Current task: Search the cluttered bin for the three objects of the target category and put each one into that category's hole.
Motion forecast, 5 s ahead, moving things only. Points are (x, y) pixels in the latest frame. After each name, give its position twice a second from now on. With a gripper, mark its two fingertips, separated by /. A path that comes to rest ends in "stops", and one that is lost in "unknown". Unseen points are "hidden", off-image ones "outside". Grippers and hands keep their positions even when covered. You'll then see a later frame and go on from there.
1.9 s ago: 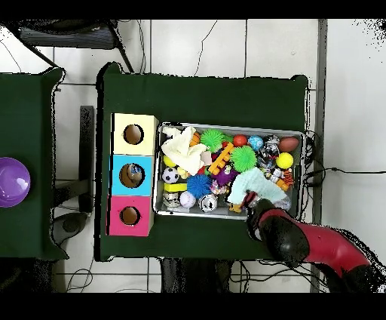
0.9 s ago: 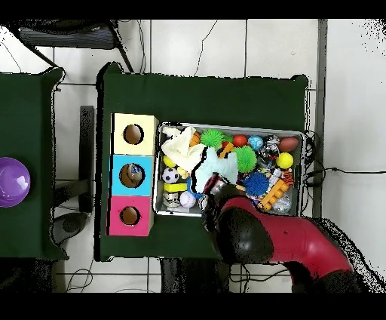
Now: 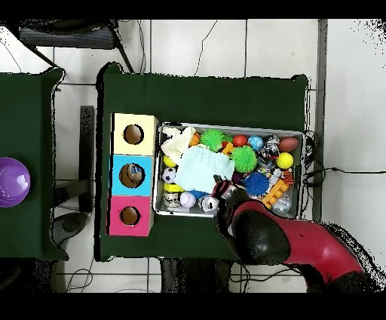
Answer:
gripper: (224, 179)/(234, 186) (241, 183)/(250, 190) (249, 190)/(258, 196) (267, 200)/(275, 207) (288, 209)/(296, 216) (281, 206)/(288, 212) (269, 205)/(276, 211) (271, 202)/(279, 208) (281, 196)/(288, 202) stops

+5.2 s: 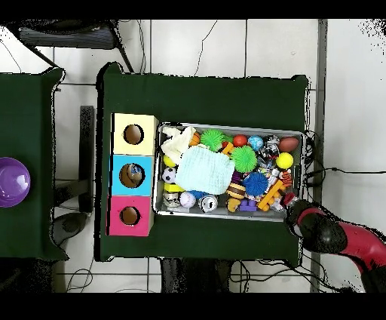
crushed clear plastic bottle: (280, 203) (279, 203) (279, 202) (279, 202) (279, 201) (281, 198) (283, 192) (285, 188) stops
striped tiger toy: (286, 178) (286, 179) (286, 179) (286, 179) (286, 178) (288, 177) (291, 172) stops
white toy figure: (273, 177) (273, 178) (273, 178) (273, 178) (273, 176) (273, 175) (272, 171) stops
gripper: (282, 194)/(289, 200) (283, 204)/(291, 211) (282, 208)/(290, 215) (279, 205)/(287, 212) (277, 203)/(284, 209) (279, 202)/(283, 205) (283, 189)/(285, 190) (288, 193)/(288, 193) (298, 203)/(298, 203) (305, 198)/(308, 200) (298, 191)/(305, 198)

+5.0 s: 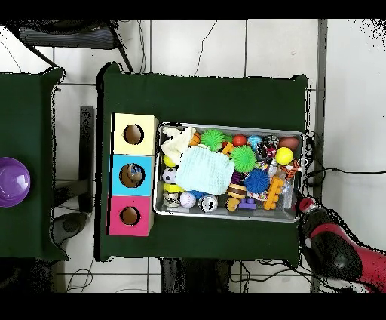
gripper: (299, 192)/(307, 199) (283, 184)/(290, 190) (256, 175)/(263, 181) (253, 177)/(261, 182) (265, 178)/(273, 184) (279, 178)/(287, 185) (279, 177)/(286, 184) (276, 174)/(283, 181) (277, 171)/(284, 177) (279, 176)/(286, 183) (277, 192)/(285, 199)

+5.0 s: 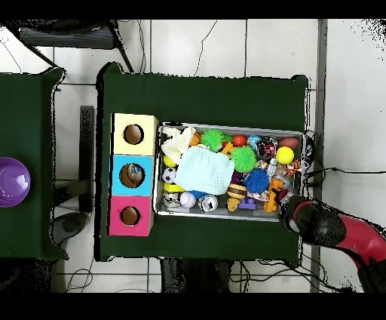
gripper: (277, 192)/(285, 199) (271, 197)/(279, 204) (270, 193)/(278, 200) (265, 189)/(273, 195) (267, 188)/(276, 194) (267, 188)/(277, 193) (268, 188)/(277, 193) (280, 195)/(289, 202) (294, 195)/(301, 204) (281, 186)/(288, 194) (269, 181)/(276, 189)

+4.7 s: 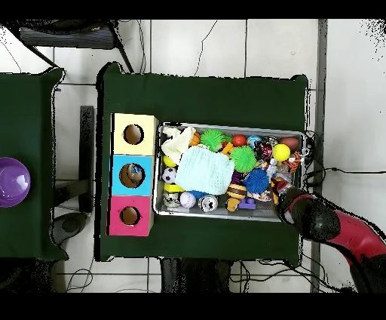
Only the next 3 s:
gripper: (275, 182)/(282, 190) (270, 179)/(276, 187) (278, 172)/(285, 180) (286, 168)/(294, 175) (286, 172)/(293, 179) (284, 180)/(291, 187) (282, 180)/(289, 187)

